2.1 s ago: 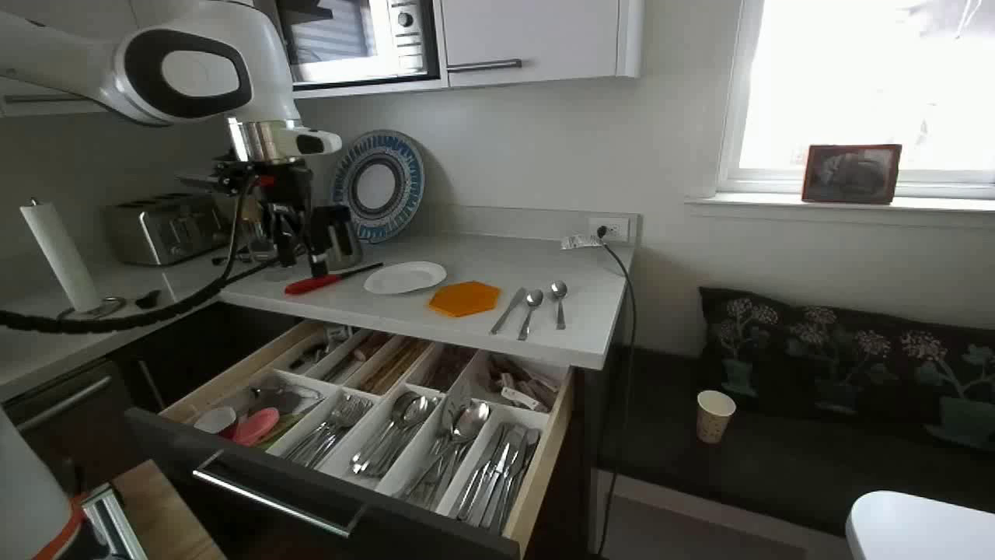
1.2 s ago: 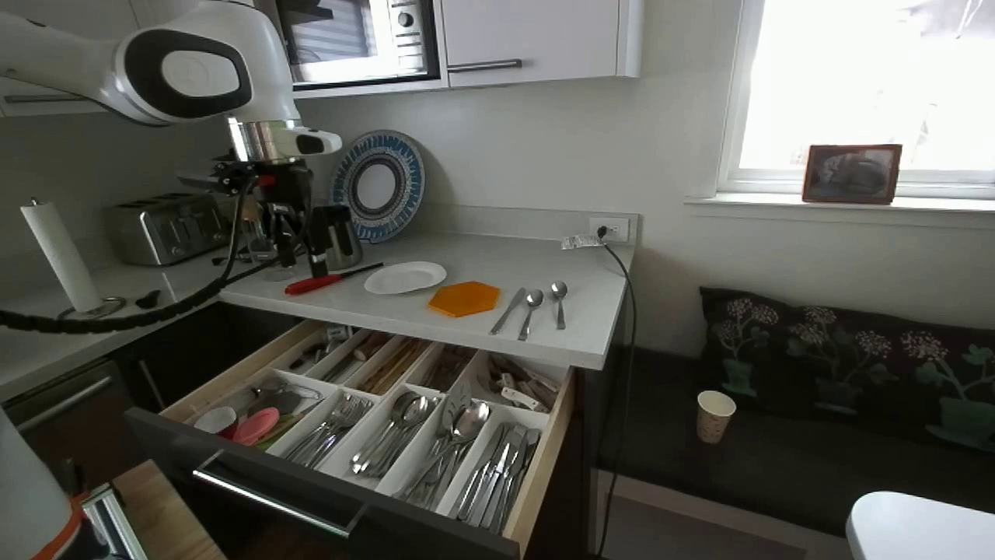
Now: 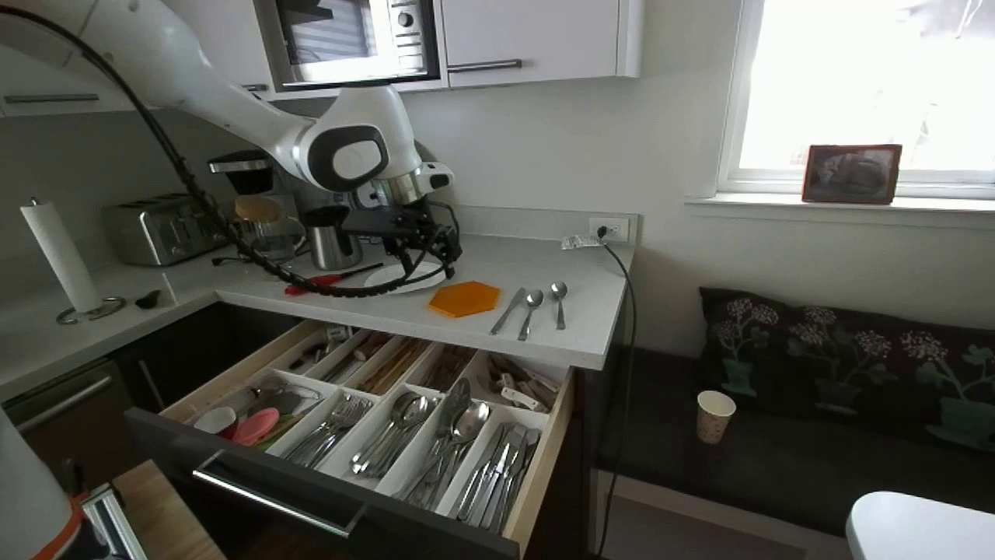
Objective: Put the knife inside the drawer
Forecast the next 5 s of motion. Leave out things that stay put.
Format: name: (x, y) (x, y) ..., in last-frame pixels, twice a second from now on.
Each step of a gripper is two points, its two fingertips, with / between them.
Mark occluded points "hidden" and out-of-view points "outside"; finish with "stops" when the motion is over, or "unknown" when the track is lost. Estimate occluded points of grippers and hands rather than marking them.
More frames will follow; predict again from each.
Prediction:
silver table knife: (508, 310) (508, 310) (508, 310) (508, 310) (508, 310) (508, 310) (509, 310) (507, 309) (495, 306) (475, 314) (448, 352)
gripper: (450, 276)/(412, 273) (474, 291)/(437, 286) (473, 288)/(436, 282) (484, 303)/(448, 298) (501, 313)/(465, 308) (512, 319)/(485, 315) (513, 320)/(499, 318) (510, 320)/(505, 319) (492, 314)/(486, 313) (479, 315)/(473, 314) (455, 342)/(448, 340)

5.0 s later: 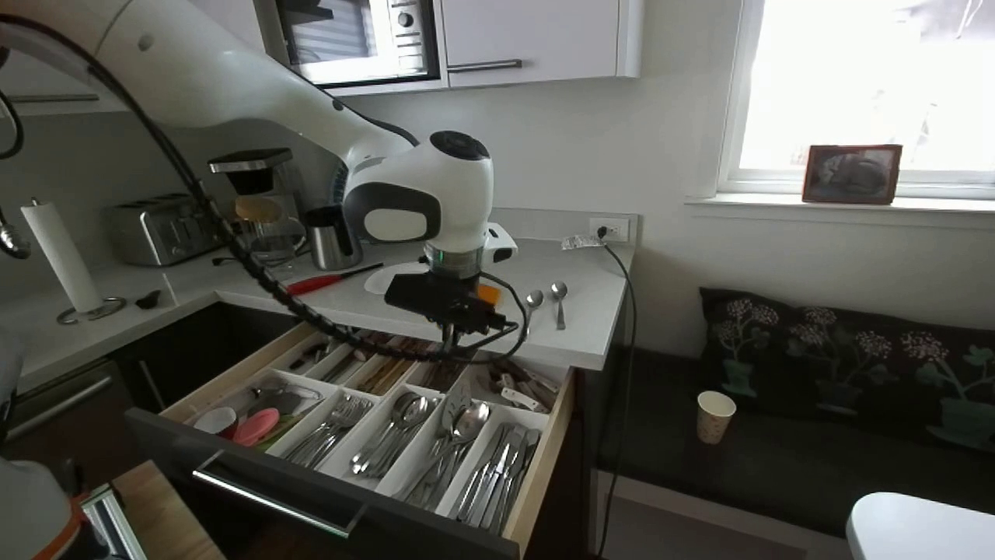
silver table knife: (448, 352) (432, 411) (428, 426) (433, 441) hidden hidden hidden hidden (493, 474) stops
gripper: (455, 342)/(448, 340) (443, 408)/(435, 404) (443, 427)/(435, 422) (440, 439)/(434, 434) (457, 459)/(450, 454) (473, 473)/(466, 469) (481, 481)/(475, 477) (487, 479)/(476, 473) (514, 450)/(477, 434) (512, 424)/(465, 407) (462, 399)/(415, 381)

